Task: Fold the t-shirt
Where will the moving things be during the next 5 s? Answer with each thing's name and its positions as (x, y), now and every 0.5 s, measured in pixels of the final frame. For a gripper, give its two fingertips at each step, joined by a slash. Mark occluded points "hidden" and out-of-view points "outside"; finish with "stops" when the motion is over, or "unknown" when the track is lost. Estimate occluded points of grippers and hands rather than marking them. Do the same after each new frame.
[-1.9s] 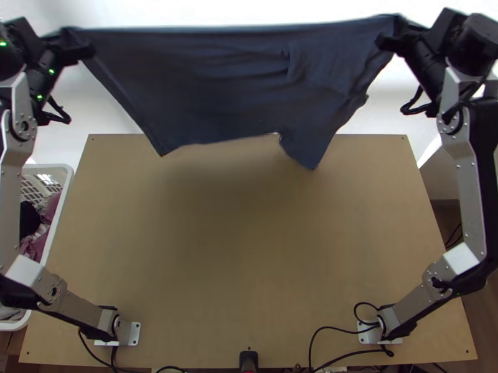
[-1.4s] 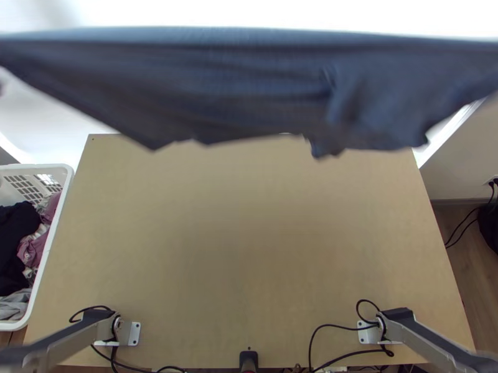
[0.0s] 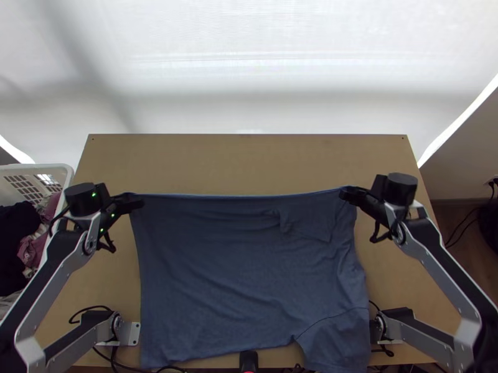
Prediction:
blue t-shirt: (251, 278) (247, 250) (245, 228) (246, 231) (247, 235) stops
robot's left gripper: (112, 195)/(141, 190) (120, 174)/(146, 167) (126, 150)/(147, 144) (140, 164)/(140, 164) (123, 182)/(148, 173) (124, 201)/(149, 191) (133, 207)/(133, 207) (128, 210)/(128, 210) (128, 231)/(128, 231) (123, 240)/(123, 240) (120, 269)/(120, 269)
robot's right gripper: (349, 185)/(349, 185) (338, 161)/(338, 161) (333, 145)/(333, 145) (335, 158)/(335, 158) (338, 174)/(338, 174) (339, 191)/(339, 191) (346, 201)/(346, 201) (353, 220)/(353, 220) (351, 251)/(351, 251) (348, 270)/(348, 270) (343, 274)/(343, 274)

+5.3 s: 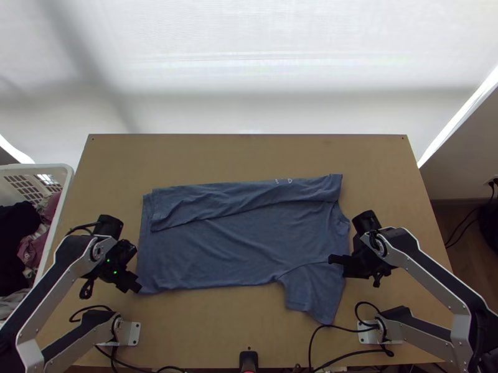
blue t-shirt: (247, 239) (247, 239) (247, 239) (247, 239) (249, 238) (250, 237) (250, 229) (248, 218) (246, 206) stops
robot's left gripper: (126, 280)/(126, 280) (130, 283)/(130, 283) (131, 281)/(131, 281) (133, 286)/(133, 286) (138, 290)/(138, 290) (132, 279)/(132, 279) (118, 249)/(145, 257) (125, 217)/(154, 219) (141, 196)/(146, 196) (137, 190)/(142, 190) (143, 186)/(143, 186)
robot's right gripper: (343, 274)/(343, 274) (338, 272)/(346, 274) (336, 272)/(344, 273) (326, 271)/(354, 275) (326, 271)/(354, 275) (338, 265)/(366, 271) (336, 237)/(365, 242) (331, 209)/(359, 214) (332, 175)/(351, 181) (329, 168)/(355, 176) (342, 162)/(342, 162)

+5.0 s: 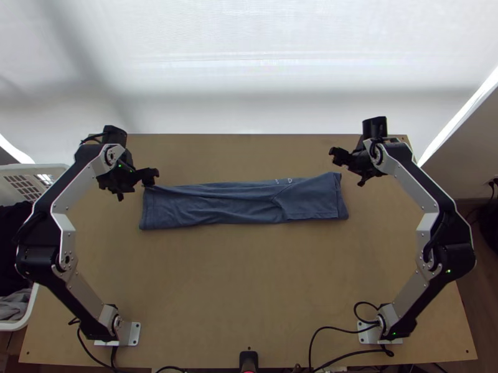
blue t-shirt: (246, 202) (246, 202) (246, 202) (247, 201) (248, 201) (204, 204) (210, 201) (233, 200) (240, 202) stops
robot's left gripper: (143, 186)/(143, 186) (139, 196)/(139, 196) (143, 207)/(143, 207) (152, 207)/(152, 207) (173, 208)/(173, 208) (123, 212)/(123, 212) (145, 186)/(145, 186) (205, 183)/(205, 183) (234, 191)/(234, 191) (255, 187)/(255, 187) (229, 161)/(229, 161)
robot's right gripper: (342, 162)/(342, 162) (359, 153)/(359, 153) (352, 153)/(352, 153) (351, 152)/(351, 152) (348, 152)/(348, 152) (350, 153)/(350, 153) (344, 158)/(344, 158) (344, 161)/(344, 161) (351, 162)/(351, 162) (348, 170)/(348, 170) (316, 190)/(316, 190)

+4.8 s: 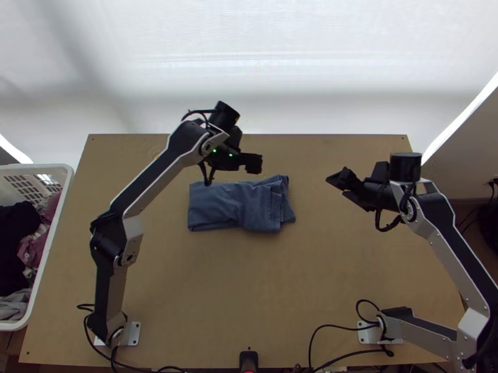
blue t-shirt: (240, 204) (240, 204) (240, 204) (240, 204) (243, 203) (300, 177) (350, 166) (373, 170) (377, 173) stops
robot's left gripper: (250, 169)/(250, 169) (209, 149)/(209, 149) (183, 146)/(183, 146) (176, 146)/(176, 146) (174, 146)/(174, 146) (170, 147)/(170, 147) (169, 146)/(169, 146) (169, 146)/(169, 146) (167, 144)/(167, 144) (105, 118)/(105, 118) (45, 157)/(45, 157)
robot's right gripper: (334, 184)/(334, 184) (291, 189)/(291, 189) (280, 193)/(280, 193) (277, 199)/(277, 199) (279, 192)/(279, 192) (335, 162)/(335, 162) (387, 161)/(387, 161) (411, 178)/(411, 178) (444, 164)/(444, 164) (481, 103)/(481, 103) (481, 114)/(481, 114)

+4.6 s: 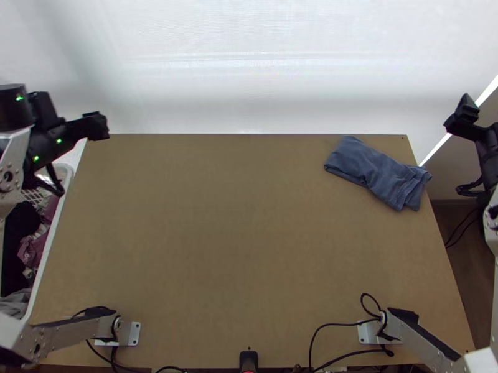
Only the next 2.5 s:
robot's left gripper: (88, 118)/(88, 118) (41, 169)/(41, 169) (68, 224)/(68, 224) (86, 233)/(86, 233) (92, 233)/(92, 233) (76, 233)/(76, 233)
robot's right gripper: (486, 94)/(486, 94) (466, 132)/(466, 132) (398, 204)/(398, 204) (372, 224)/(372, 224) (366, 227)/(366, 227) (366, 227)/(366, 227)

